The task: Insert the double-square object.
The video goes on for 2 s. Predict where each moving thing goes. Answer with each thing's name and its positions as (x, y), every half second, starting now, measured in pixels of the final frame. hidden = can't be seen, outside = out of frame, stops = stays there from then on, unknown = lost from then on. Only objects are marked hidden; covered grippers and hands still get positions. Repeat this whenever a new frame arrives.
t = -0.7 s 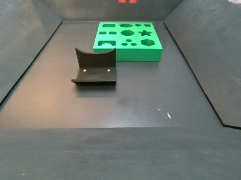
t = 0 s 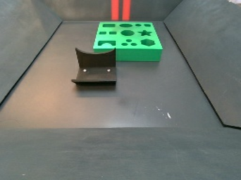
red double-square peg: (121, 9) (114, 13) (108, 14) (106, 14) (105, 14)

